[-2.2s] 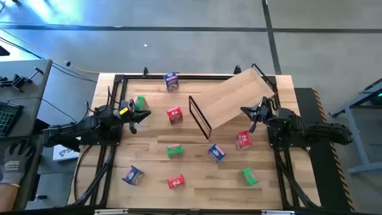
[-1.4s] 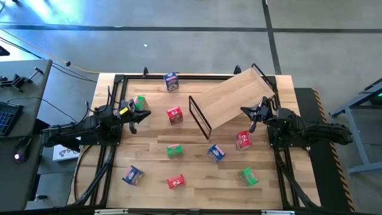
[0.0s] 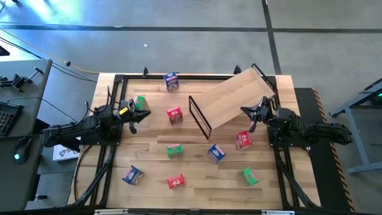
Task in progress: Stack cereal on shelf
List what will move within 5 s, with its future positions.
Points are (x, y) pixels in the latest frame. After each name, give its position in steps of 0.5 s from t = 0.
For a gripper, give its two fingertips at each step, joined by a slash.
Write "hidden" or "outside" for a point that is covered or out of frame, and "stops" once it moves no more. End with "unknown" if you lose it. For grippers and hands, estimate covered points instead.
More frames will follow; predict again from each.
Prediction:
blue cereal box: (217, 153) (217, 153) (217, 153) (217, 153) (217, 153) (217, 153) (217, 153) hidden hidden (206, 124) (215, 82)
robot's right gripper: (240, 108)/(240, 108) (242, 105)/(242, 105) (244, 104)/(244, 104) (223, 125)/(224, 124) (215, 147)/(221, 139) (213, 156)/(221, 146) (213, 156)/(222, 147) (214, 157)/(219, 152) (213, 156)/(215, 151) (213, 122)/(213, 115) (223, 81)/(223, 75)

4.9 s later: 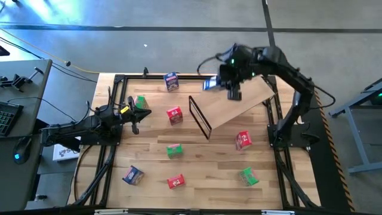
blue cereal box: (213, 83) (224, 78) (229, 79) stops
robot's right gripper: (222, 85)/(222, 79) (229, 81)/(229, 75) (233, 81)/(233, 76) (234, 81)/(234, 73) (238, 77)/(239, 68) (233, 72)/(236, 63) (214, 75)/(215, 75) (219, 77)/(219, 77) stops

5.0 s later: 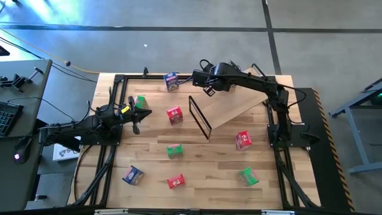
robot's right gripper: (221, 77)/(221, 77) (221, 78)/(221, 78) (218, 81)/(218, 81) (220, 82)/(220, 82) (219, 85)/(219, 85) (213, 90)/(213, 90) (215, 69)/(215, 69) (223, 70)/(223, 70) (215, 82)/(215, 82) (208, 110)/(208, 110) (224, 103)/(224, 103)

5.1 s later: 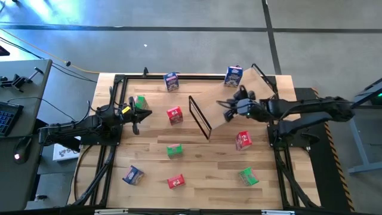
robot's right gripper: (228, 99)/(228, 99) (236, 88)/(236, 88) (240, 82)/(240, 82) (240, 82)/(240, 82) (240, 82)/(240, 82) (243, 78)/(243, 78) (240, 95)/(240, 95) (243, 131)/(247, 130) (244, 139)/(255, 136) (240, 140)/(251, 138) (239, 139)/(250, 137)

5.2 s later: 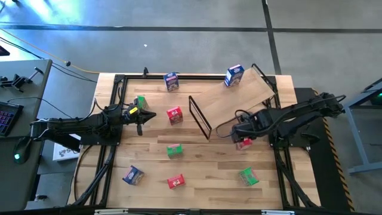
red cereal box: (244, 140) (243, 141) (240, 140) (231, 129) (218, 101) (214, 90) (216, 91) stops
robot's left gripper: (156, 114)/(156, 115) (156, 114)/(156, 115) (156, 114)/(156, 115) (156, 114)/(156, 115) (156, 113)/(156, 114) (156, 114)/(157, 114) (156, 113)/(156, 113) (156, 110)/(156, 111) (162, 105)/(162, 105) (170, 100)/(170, 100) (178, 97)/(178, 97)
robot's right gripper: (239, 138)/(251, 135) (238, 141)/(249, 139) (240, 141)/(245, 140) (233, 128)/(237, 123) (218, 94)/(217, 87) (219, 92)/(218, 85) (218, 93)/(218, 85) (218, 90)/(217, 81) (222, 91)/(222, 90) (212, 106)/(212, 106) (218, 98)/(218, 98)

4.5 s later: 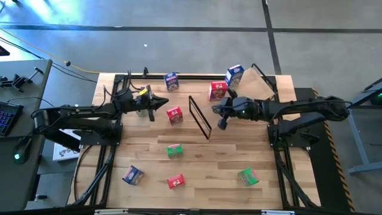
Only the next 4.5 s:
red cereal box: (217, 91) (218, 90) (217, 87) (217, 87) (217, 87) (217, 87) (218, 86) (220, 84) stops
robot's left gripper: (170, 100)/(170, 100) (178, 97)/(178, 97) (193, 94)/(193, 94) (207, 96)/(207, 96) (212, 94)/(212, 94) (212, 91)/(212, 91) (212, 89)/(212, 89) (215, 87)/(215, 87) (214, 84)/(214, 84) (204, 90)/(204, 90)
robot's right gripper: (212, 106)/(212, 106) (218, 98)/(218, 98) (220, 95)/(220, 95) (221, 93)/(221, 93) (222, 92)/(222, 92) (222, 91)/(222, 91) (222, 91)/(222, 91) (222, 90)/(222, 90) (220, 92)/(220, 92) (221, 94)/(221, 94)

